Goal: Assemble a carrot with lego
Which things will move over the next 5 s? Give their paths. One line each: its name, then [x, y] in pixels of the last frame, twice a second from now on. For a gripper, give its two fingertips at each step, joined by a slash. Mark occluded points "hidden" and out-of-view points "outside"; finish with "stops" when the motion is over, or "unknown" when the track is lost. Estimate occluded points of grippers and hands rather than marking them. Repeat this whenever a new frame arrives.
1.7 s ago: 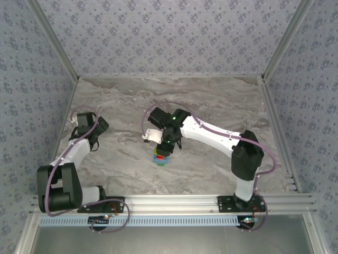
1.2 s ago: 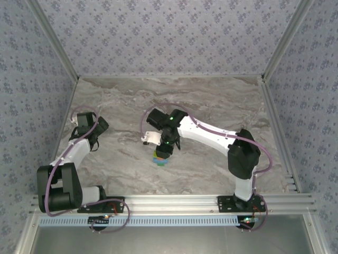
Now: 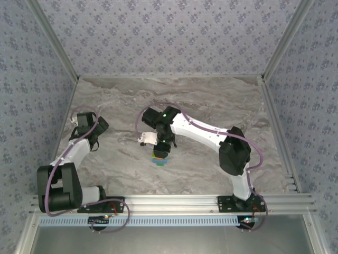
small lime green lego brick: hidden hidden hidden [188, 132] [188, 132] [188, 132] hidden hidden hidden [166, 129] [162, 131]
robot's left gripper: [87, 135]/[101, 123] [87, 135]/[101, 123] [87, 135]/[101, 123] [87, 135]/[101, 123] [87, 135]/[101, 123] [87, 135]/[101, 123] [87, 135]/[101, 123] [87, 135]/[101, 123] [99, 132]/[111, 121] [143, 131]/[149, 121] [152, 134]/[155, 123]
robot's right gripper: [160, 156]/[161, 152] [160, 157]/[161, 152] [159, 156]/[160, 150] [156, 154]/[158, 143] [173, 126]/[182, 117] [181, 133]/[192, 128] [184, 134]/[195, 131] [186, 133]/[193, 132] [181, 135]/[185, 133] [164, 132]/[167, 127] [161, 134]/[163, 129]

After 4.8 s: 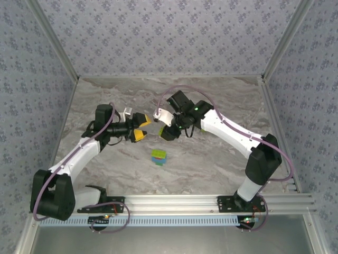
small lime green lego brick: [163, 132] [161, 131] [160, 130] [159, 129] [159, 128] [158, 126] [158, 123] [157, 121] stops
robot's left gripper: [147, 133]/[151, 122] [154, 134]/[157, 124] [158, 133]/[160, 126] [161, 132]/[162, 128] [160, 131]/[161, 129] [161, 128]/[161, 125] [160, 123]/[160, 120] stops
robot's right gripper: [162, 136]/[164, 131] [158, 133]/[160, 127] [156, 135]/[157, 129] [157, 133]/[159, 128] [157, 135]/[159, 127] [161, 131]/[164, 120] [152, 130]/[155, 119] [153, 127]/[155, 120] stops

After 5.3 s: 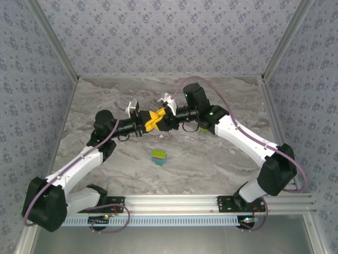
small lime green lego brick: [156, 119] [156, 119] [156, 120] [159, 119] [166, 115] [171, 120] [166, 127] [164, 124] stops
robot's left gripper: [159, 120]/[158, 117] [158, 121]/[158, 117] [158, 123]/[158, 119] [150, 121]/[150, 114] [137, 122]/[140, 118] [138, 122]/[141, 118] [159, 124]/[160, 118] [162, 126]/[163, 119] [163, 124]/[164, 120] stops
robot's right gripper: [152, 124]/[153, 119] [151, 124]/[152, 119] [151, 125]/[152, 120] [159, 125]/[160, 120] [165, 120]/[166, 117] [169, 125]/[171, 122] [164, 132]/[166, 127] [161, 127]/[163, 122] [160, 127]/[161, 122] [158, 129]/[161, 119] [159, 125]/[161, 119]

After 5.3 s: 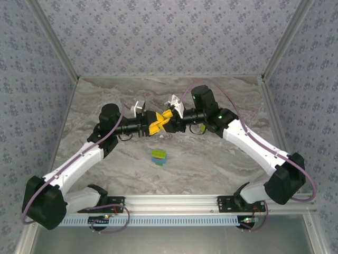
small lime green lego brick: [162, 122] [167, 116] [174, 121] [177, 129] [177, 131] [176, 132] stops
robot's left gripper: [163, 125]/[163, 119] [141, 121]/[144, 116] [145, 139]/[151, 139] [139, 139]/[151, 146] [147, 146]/[157, 159] [150, 149]/[161, 163] [153, 147]/[164, 161] [157, 149]/[164, 160] [159, 152]/[165, 161] [161, 153]/[166, 161] [163, 154]/[166, 159]
robot's right gripper: [159, 125]/[160, 119] [164, 119]/[166, 115] [171, 124]/[174, 121] [175, 132]/[178, 128] [174, 134]/[177, 131] stops

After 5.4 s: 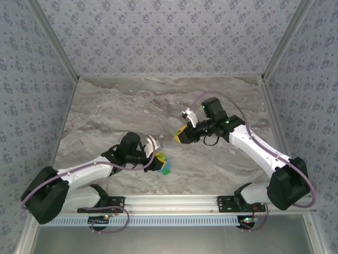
green, blue and red lego stack: [164, 167] [165, 170] [167, 177] [168, 176] [168, 176] [168, 177] [167, 177] [167, 177] [167, 177] stops
long lime green lego brick: [159, 158] [160, 160] [162, 166] stops
small lime green lego brick: [177, 134] [178, 137] [174, 151] [169, 158] [167, 156] [167, 159] [166, 160] [165, 161] stops
robot's left gripper: [164, 158]/[166, 163] [165, 161]/[167, 166] [169, 168]/[168, 173] [170, 167]/[169, 172] [170, 167]/[169, 172] [169, 168]/[169, 172] [169, 168]/[169, 172] [169, 168]/[169, 173] [169, 168]/[169, 173] stops
robot's right gripper: [175, 138]/[178, 134] [175, 140]/[177, 136] [172, 155]/[173, 151] [169, 161]/[170, 156] [166, 159]/[167, 155] [167, 162]/[167, 158] [166, 164]/[166, 160] [166, 165]/[166, 161] [166, 165]/[166, 161] [166, 165]/[166, 161] [165, 168]/[165, 164]

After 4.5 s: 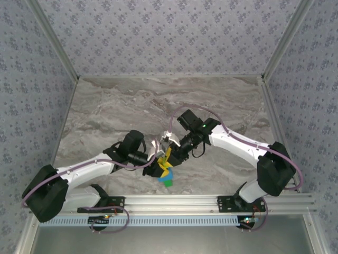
green, blue and red lego stack: [166, 177] [165, 179] [165, 179] [166, 172] [163, 161] hidden hidden hidden hidden hidden [144, 138]
long lime green lego brick: [163, 167] [162, 168] [162, 168] [163, 163] [160, 152] hidden hidden hidden hidden hidden hidden
small lime green lego brick: [164, 161] [163, 162] [164, 162] [164, 157] [163, 148] hidden hidden hidden hidden hidden hidden
robot's left gripper: [168, 168]/[168, 172] [166, 169]/[167, 174] [166, 170]/[166, 174] [168, 165]/[168, 169] [165, 156]/[167, 160] [138, 128]/[144, 130] [126, 128]/[132, 125] [132, 133]/[137, 130] [134, 132]/[139, 129] [134, 132]/[143, 127] [135, 133]/[152, 127]
robot's right gripper: [166, 165]/[166, 161] [165, 168]/[165, 164] [165, 168]/[165, 164] [169, 164]/[169, 154] [172, 162]/[175, 148] [180, 144]/[190, 133] [180, 140]/[192, 132] [192, 136]/[208, 131] [201, 134]/[218, 133] [200, 135]/[218, 134] [198, 136]/[215, 135]

